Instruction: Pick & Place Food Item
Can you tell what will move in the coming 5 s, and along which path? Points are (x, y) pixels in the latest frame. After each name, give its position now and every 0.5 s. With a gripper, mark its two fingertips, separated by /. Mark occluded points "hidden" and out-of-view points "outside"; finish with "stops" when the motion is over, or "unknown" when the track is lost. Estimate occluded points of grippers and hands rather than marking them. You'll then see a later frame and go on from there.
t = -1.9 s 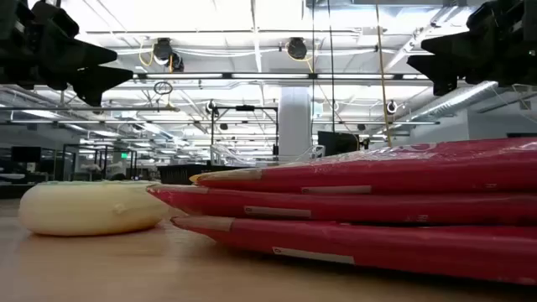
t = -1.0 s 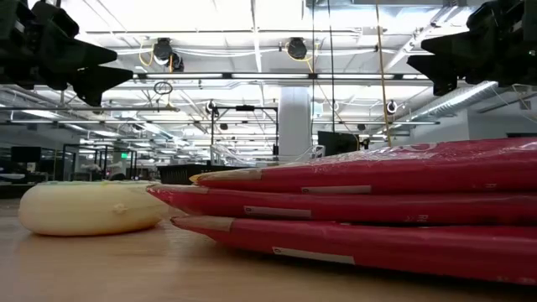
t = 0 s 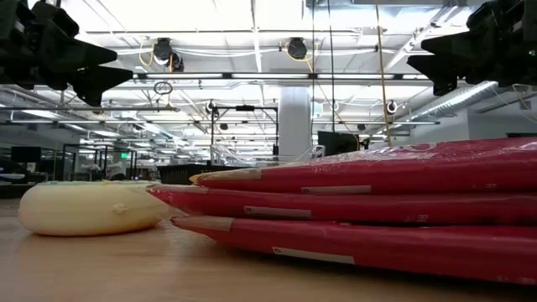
robot's right gripper: (422, 58)/(410, 69) (422, 58)/(410, 69) (422, 58)/(410, 70) (422, 58)/(410, 70) (422, 58)/(410, 69) (422, 58)/(410, 70) (422, 58)/(410, 70) (422, 58)/(410, 70) (422, 58)/(410, 70) (427, 17)/(413, 37) outside/(417, 23)

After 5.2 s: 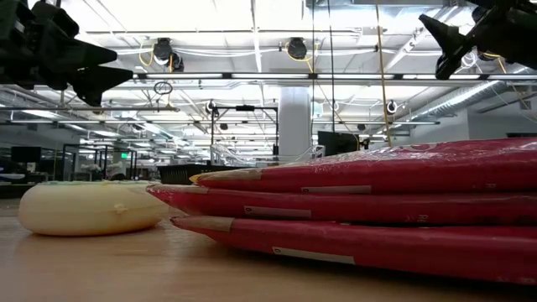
blue frosted donut: hidden hidden hidden hidden hidden (380, 116) (311, 101) (299, 159) (299, 164) (299, 168) hidden
robot's right gripper: outside/(416, 26) (396, 50)/(394, 72) (414, 156)/(421, 157) (423, 184)/(431, 181) (425, 176)/(427, 175) (382, 100)/(382, 102) (317, 102)/(318, 103) (315, 152)/(316, 153) (316, 156)/(318, 157) (312, 154)/(320, 157) (303, 100)/(309, 107)

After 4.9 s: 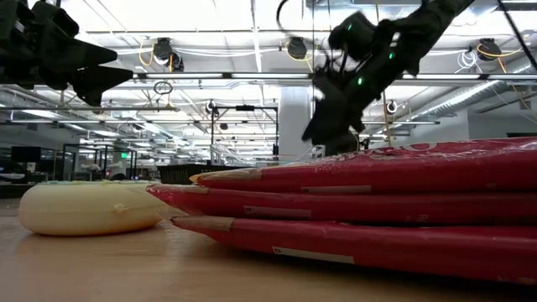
chocolate frosted donut: hidden hidden hidden hidden hidden (237, 65) (287, 117) (309, 147) (305, 145) (291, 97) hidden
robot's right gripper: (309, 128)/(317, 133) (271, 60)/(271, 73) (242, 135)/(248, 137) (248, 186)/(256, 184) (252, 186)/(254, 185) (249, 81)/(249, 82) (303, 100)/(303, 100) (322, 137)/(323, 137) (317, 133)/(317, 133) (298, 82)/(298, 83) outside

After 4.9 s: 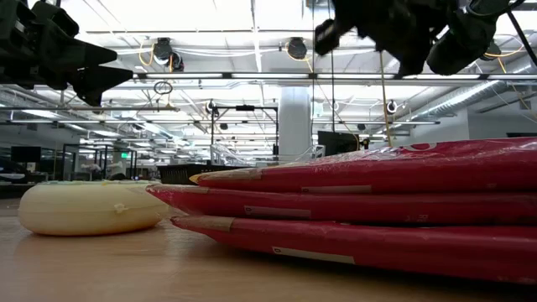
chocolate frosted donut: hidden hidden hidden hidden (309, 115) (309, 131) (303, 152) (302, 157) (302, 161) (305, 163) (306, 164)
robot's right gripper: outside outside outside (308, 103)/(308, 103) (321, 101)/(321, 101) (318, 119)/(318, 119) (317, 145)/(317, 144) (316, 142)/(317, 141) (319, 151)/(320, 149) (308, 117)/(315, 115) (306, 60)/(308, 67)

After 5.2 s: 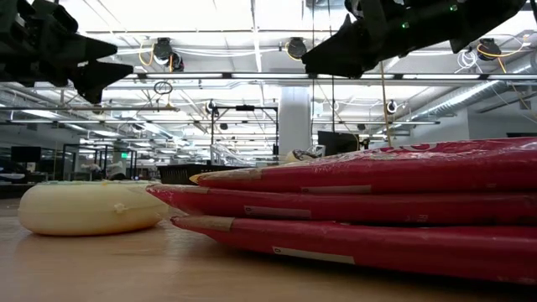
pale green drizzled donut: (93, 208) (93, 208) (93, 208) (93, 207) (112, 195) (174, 139) (243, 74) (253, 78) (262, 81) (282, 86) (302, 90)
robot's left gripper: (132, 68)/(115, 49) (121, 72)/(101, 38) (102, 128)/(70, 94) (132, 198)/(102, 191) (130, 212)/(103, 215) (200, 116)/(199, 118) (254, 63)/(254, 65) (254, 73)/(254, 74) (258, 71)/(258, 73) (259, 70)/(259, 73) (248, 50)/(252, 48)
robot's right gripper: (306, 57)/(308, 65) (305, 49)/(306, 57) (305, 49)/(306, 57) (305, 48)/(306, 56) (305, 47)/(306, 55) (305, 46)/(306, 55) (288, 61)/(297, 74) (269, 58)/(279, 78) (265, 69)/(276, 87) (267, 73)/(270, 78) (275, 74)/(276, 76)

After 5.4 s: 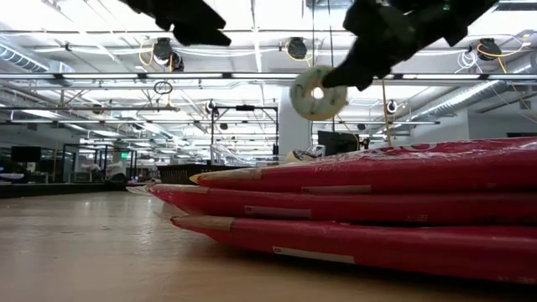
pale green drizzled donut: (318, 93) (328, 124) (326, 148) (323, 156) (323, 159) (323, 163) stops
robot's right gripper: (328, 81)/(328, 82) (339, 109)/(338, 109) (336, 139)/(335, 139) (337, 145)/(335, 146) (336, 144)/(335, 149) (331, 113)/(332, 121) (333, 34)/(324, 53) (345, 105)/(336, 113) (360, 192)/(351, 188) (361, 199)/(352, 195) (355, 190)/(352, 189)

